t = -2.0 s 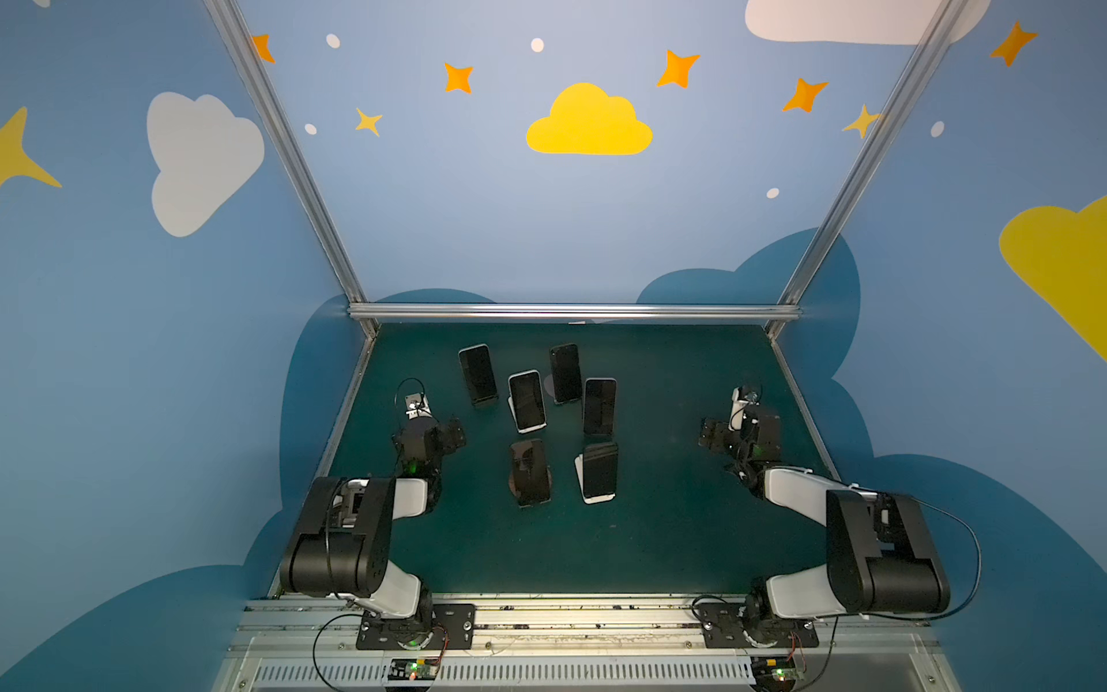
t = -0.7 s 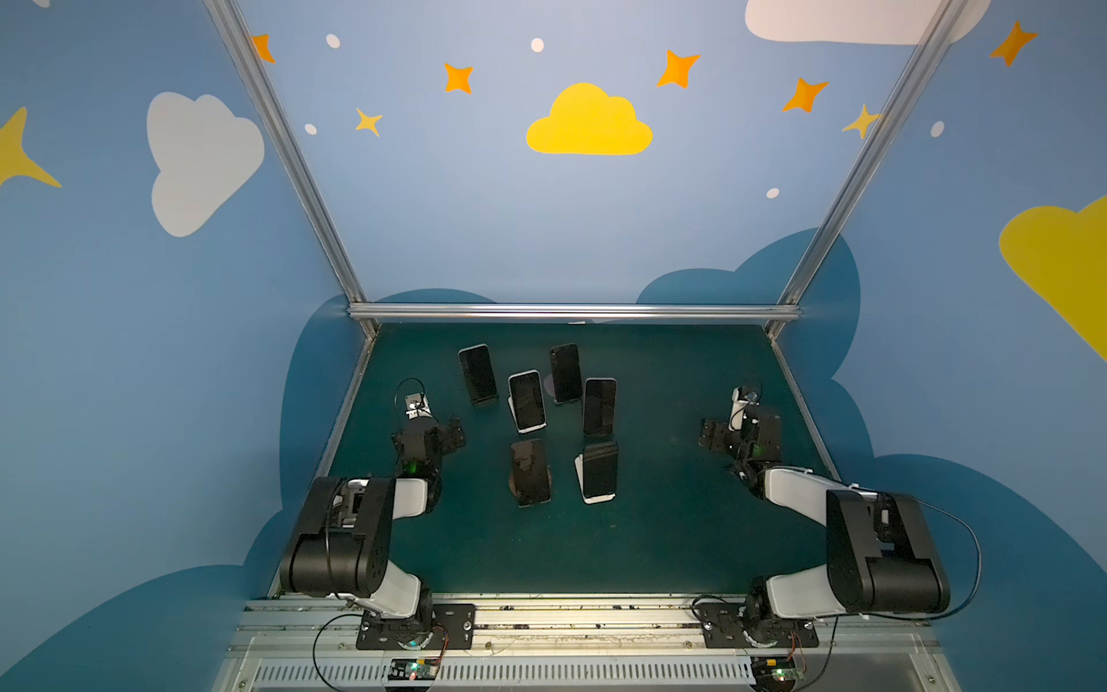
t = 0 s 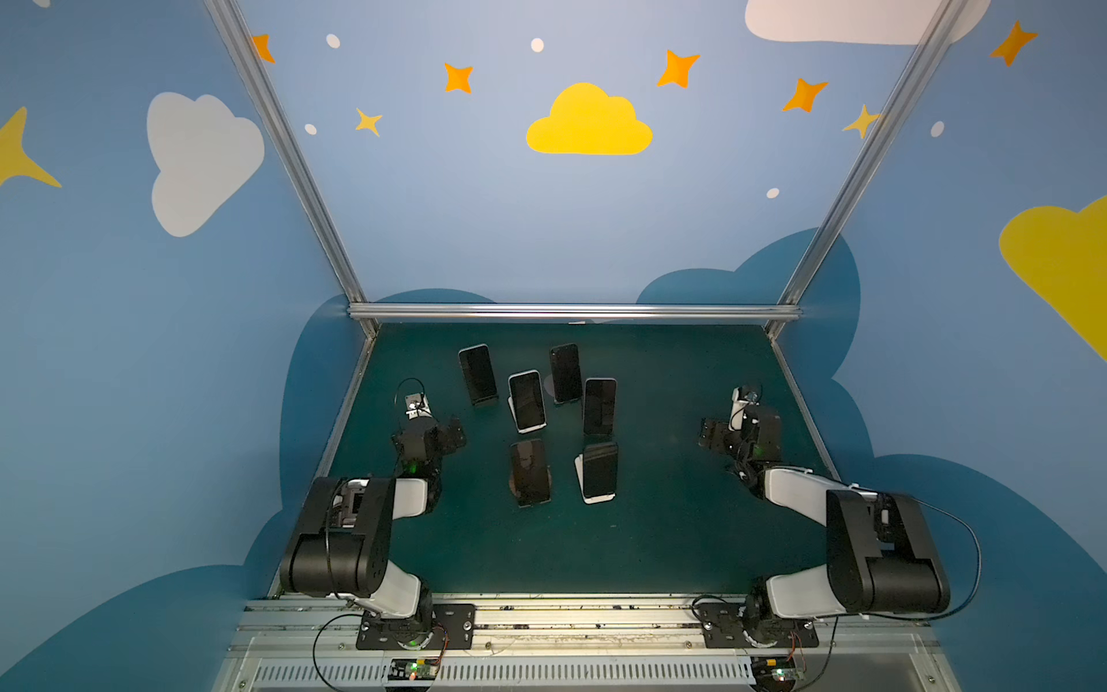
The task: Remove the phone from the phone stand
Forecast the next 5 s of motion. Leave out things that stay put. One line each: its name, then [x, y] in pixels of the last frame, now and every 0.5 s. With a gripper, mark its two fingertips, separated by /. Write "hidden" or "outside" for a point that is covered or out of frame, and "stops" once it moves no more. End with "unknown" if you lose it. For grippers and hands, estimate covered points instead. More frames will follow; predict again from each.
left gripper: [455, 419]/[465, 441] [455, 419]/[465, 441] [448, 401]/[460, 424] [413, 368]/[434, 398] [398, 382]/[422, 414] [417, 392]/[440, 415] [444, 380]/[465, 401] [464, 373]/[481, 392] [455, 367]/[473, 386] [442, 361]/[461, 380] [446, 359]/[465, 379]
right gripper: [699, 443]/[704, 419] [699, 443]/[704, 419] [699, 443]/[704, 419] [693, 430]/[698, 406] [700, 411]/[705, 383] [684, 429]/[688, 401] [634, 467]/[634, 439] [596, 492]/[596, 465] [598, 490]/[597, 463] [606, 487]/[603, 458] [616, 486]/[614, 456]

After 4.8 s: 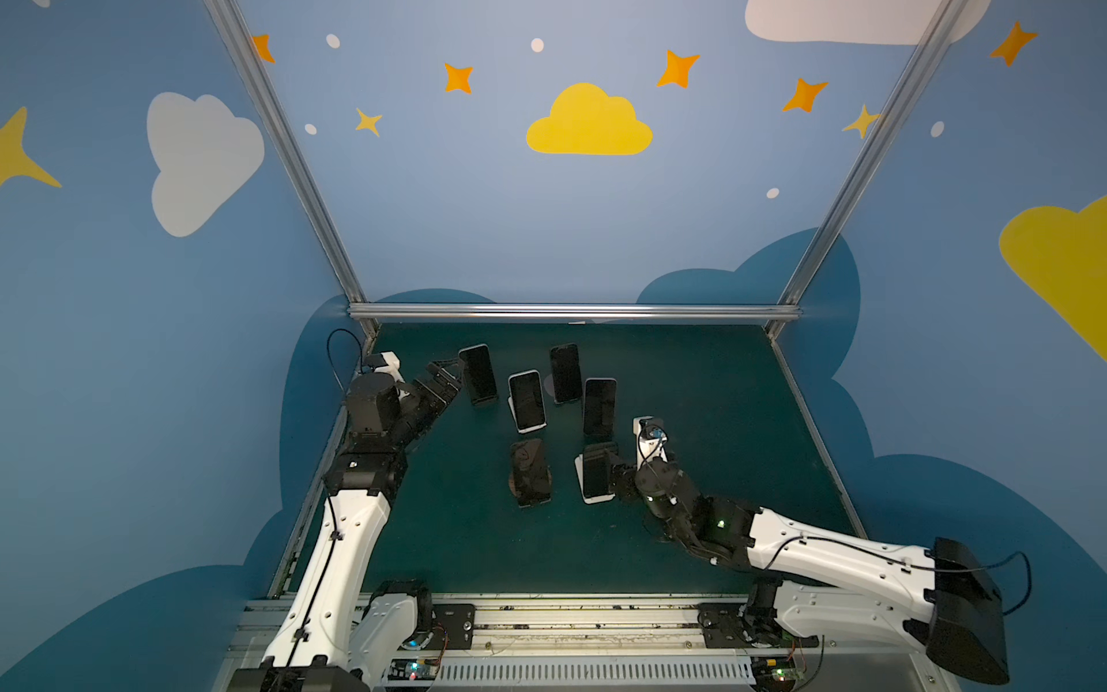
left gripper: [445, 358]/[464, 379] [448, 361]/[467, 380] [455, 364]/[474, 383] [463, 367]/[483, 386] [471, 371]/[492, 390] stops
right gripper: [614, 486]/[612, 457] [619, 486]/[616, 455] [612, 486]/[616, 458] [600, 485]/[614, 464] [587, 485]/[611, 469] [583, 481]/[612, 469] [583, 475]/[615, 467] [582, 470]/[616, 464] stops

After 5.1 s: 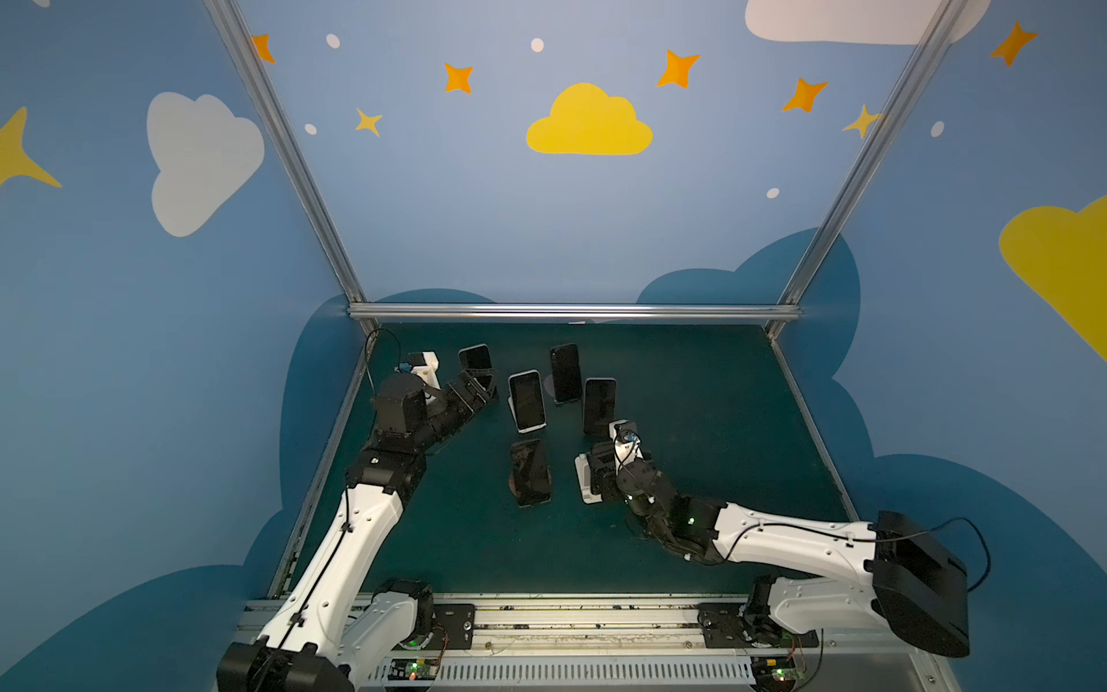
black phone: [609, 469] [633, 476] [647, 476] [660, 476] [671, 475] [671, 471] stops
left gripper: [474, 370]/[496, 391] [476, 372]/[496, 394] [485, 376]/[504, 399] [494, 379]/[511, 403] [502, 382]/[518, 407] [504, 382]/[520, 407] [506, 382]/[522, 407] stops
right gripper: [590, 467]/[624, 464] [616, 472]/[650, 469] [630, 472]/[664, 469] [644, 472]/[678, 470] [655, 470]/[688, 468] [653, 459]/[688, 458] [651, 450]/[687, 448] [649, 445]/[686, 444] stops

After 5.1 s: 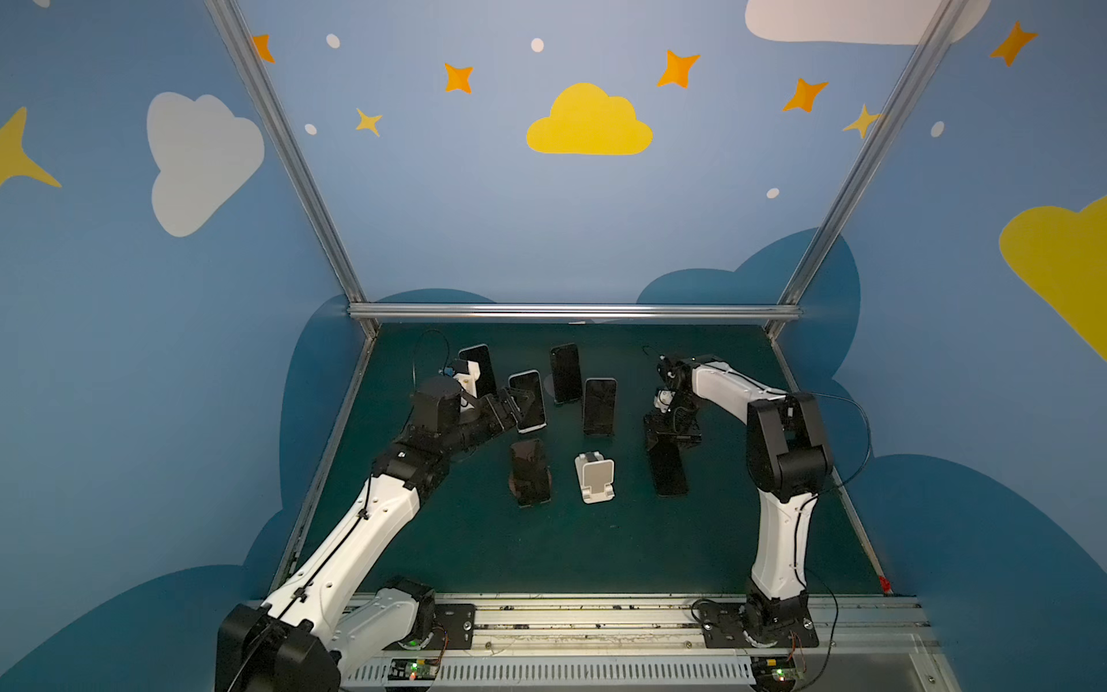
white phone stand: [595, 477] [595, 477] [595, 477] [595, 477] [595, 477] [595, 477] [594, 477] [603, 478] [627, 465] [651, 428] [656, 403]
right gripper: [645, 441]/[692, 439] [640, 445]/[663, 430] [635, 450]/[635, 420] [604, 499]/[600, 468] [586, 493]/[582, 463] [583, 485]/[579, 459] [579, 473]/[577, 455] [588, 472]/[587, 458] [615, 463]/[616, 448] [644, 430]/[645, 415] [650, 403]/[652, 388]

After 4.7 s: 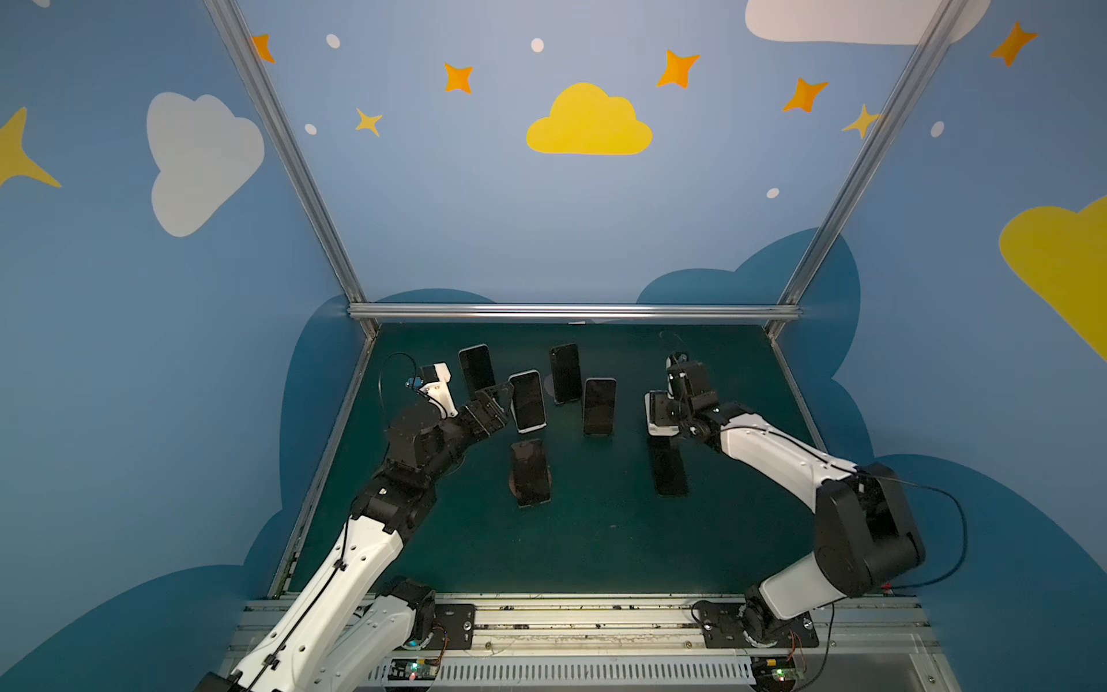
white phone stand: [661, 413] [653, 396] [645, 379] stops
left gripper: [495, 388]/[510, 413] [499, 388]/[513, 414] [503, 388]/[517, 415] [499, 388]/[514, 416] [494, 389]/[509, 416] [490, 389]/[505, 417] [490, 389]/[505, 416] [492, 389]/[508, 416] [476, 388]/[494, 412] stops
right gripper: [656, 417]/[657, 401] [647, 394]/[649, 379] [638, 371]/[640, 357] [637, 387]/[638, 367] [638, 411]/[638, 385] [638, 436]/[638, 403] [654, 448]/[655, 412] [635, 468]/[635, 434] [596, 481]/[596, 448] [556, 482]/[564, 454] [519, 477]/[541, 458]

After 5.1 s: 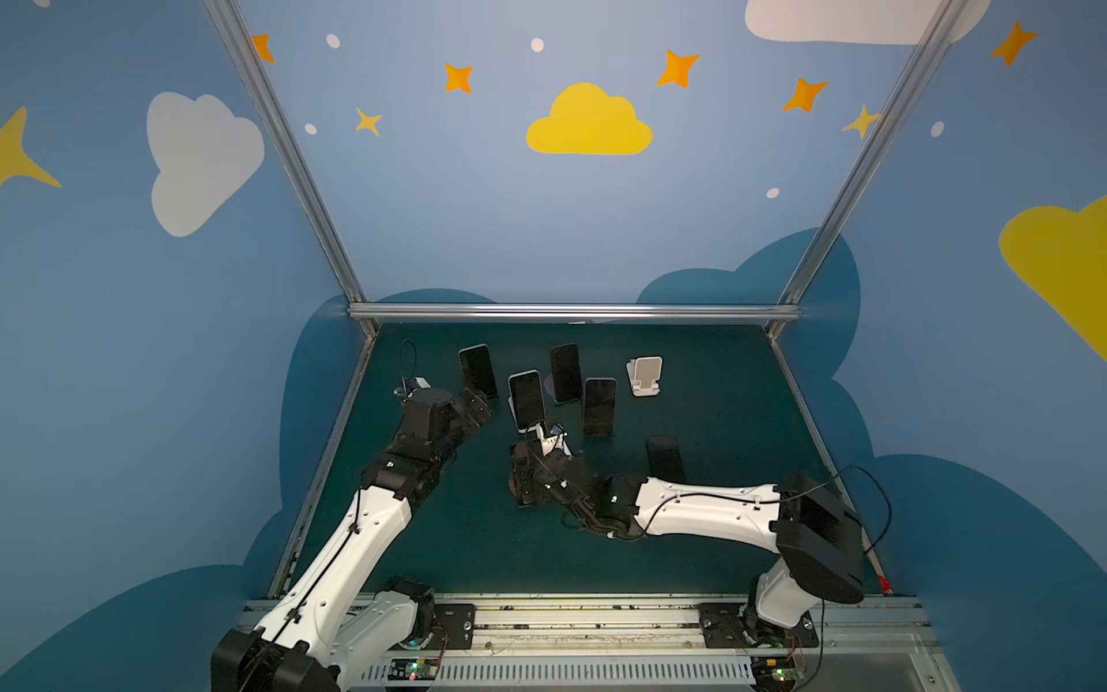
glossy black phone: [531, 471] [531, 471] [531, 471] [531, 471] [531, 471] [531, 471] [529, 471] [528, 470] [531, 469] [538, 469] [560, 470]
right gripper: [512, 476]/[536, 458] [511, 473]/[540, 460] [510, 471]/[543, 461] [509, 469]/[547, 462] [508, 470]/[547, 463] [507, 472]/[548, 465] [507, 471]/[546, 465] [509, 470]/[546, 465] [512, 469]/[548, 464] [519, 469]/[555, 464] [541, 470]/[577, 464]

